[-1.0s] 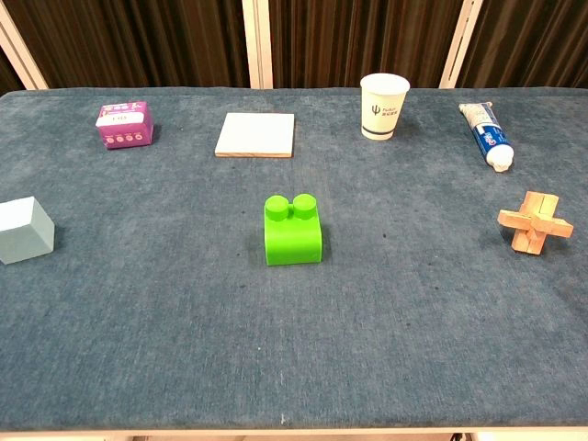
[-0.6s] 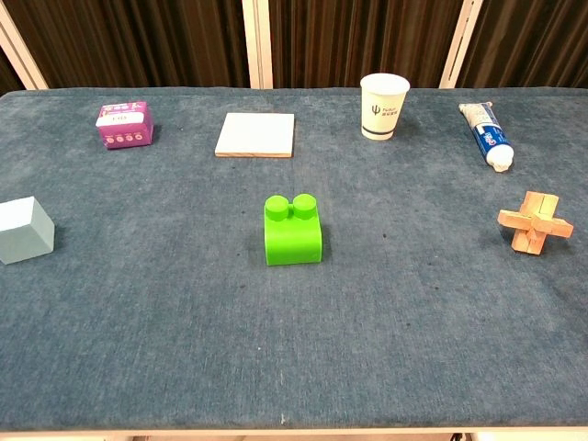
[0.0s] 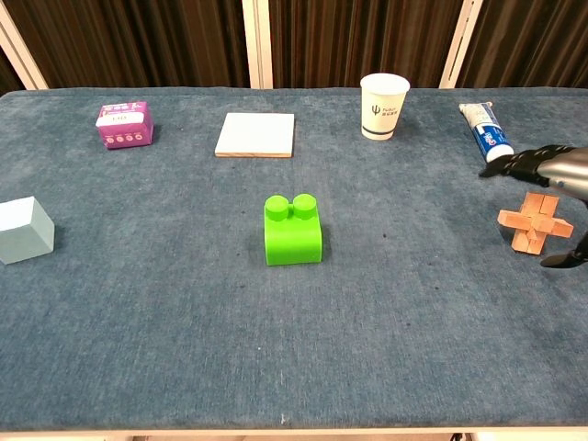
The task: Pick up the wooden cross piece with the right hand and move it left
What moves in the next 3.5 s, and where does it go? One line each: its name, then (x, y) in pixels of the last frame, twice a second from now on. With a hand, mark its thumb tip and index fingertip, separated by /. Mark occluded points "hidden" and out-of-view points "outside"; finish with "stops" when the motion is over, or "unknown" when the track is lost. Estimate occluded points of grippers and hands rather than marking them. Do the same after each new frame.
wooden cross puzzle: (535, 222) (539, 217) (449, 141) (323, 153) (291, 169) stops
right hand: (543, 264)/(481, 175) (533, 243)/(515, 201) (441, 168)/(426, 125) (321, 176)/(304, 139) (293, 190)/(256, 142) (314, 183)/(267, 116) outside outside

